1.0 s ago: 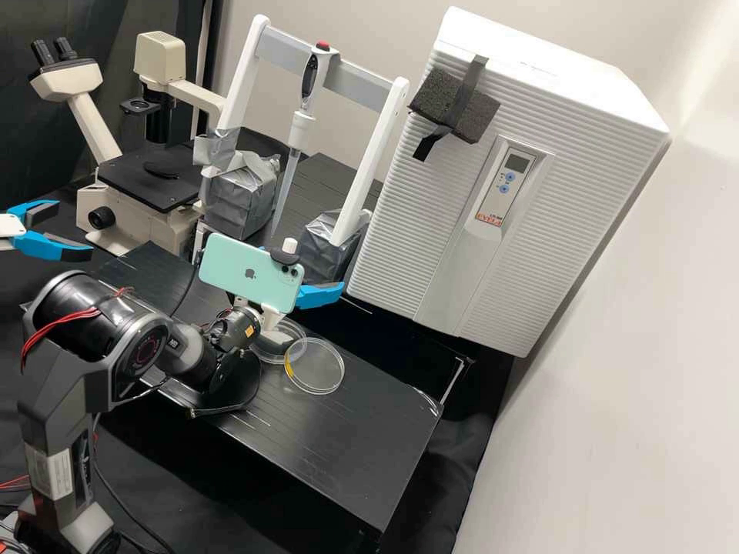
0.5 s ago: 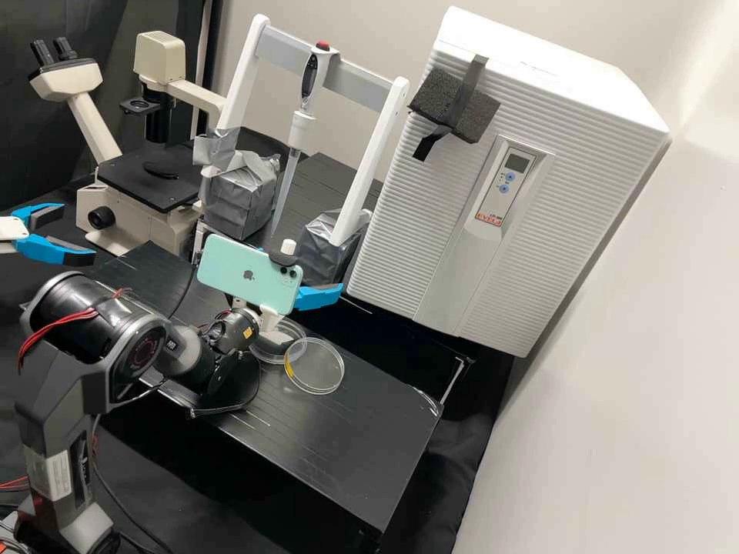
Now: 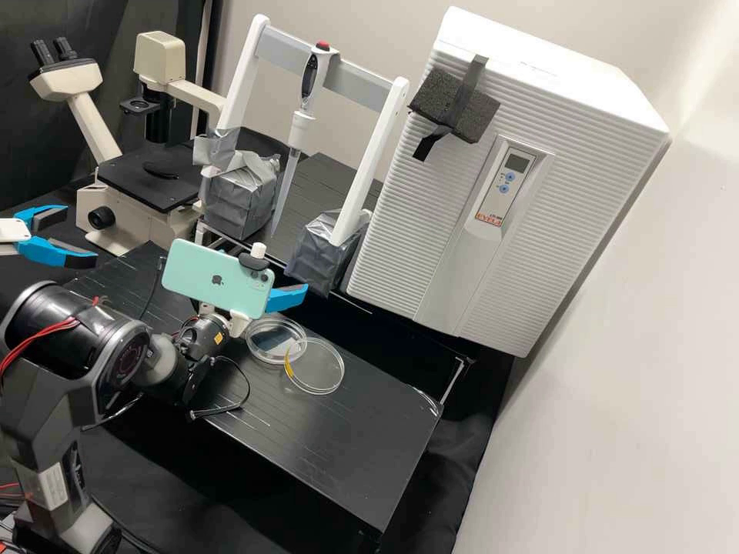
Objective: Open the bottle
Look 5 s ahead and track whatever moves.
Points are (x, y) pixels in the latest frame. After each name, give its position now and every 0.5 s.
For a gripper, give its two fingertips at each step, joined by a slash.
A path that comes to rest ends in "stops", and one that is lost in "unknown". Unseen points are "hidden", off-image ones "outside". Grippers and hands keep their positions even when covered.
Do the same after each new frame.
robot's right gripper: (310, 291)/(215, 250) (273, 258)/(248, 247) (274, 263)/(249, 253) (274, 261)/(249, 251) (271, 260)/(246, 251) (270, 261)/(245, 250) (271, 253)/(245, 242) (267, 258)/(241, 246) (243, 279)/(216, 268) (267, 301)/(166, 262) (274, 272)/(168, 235)

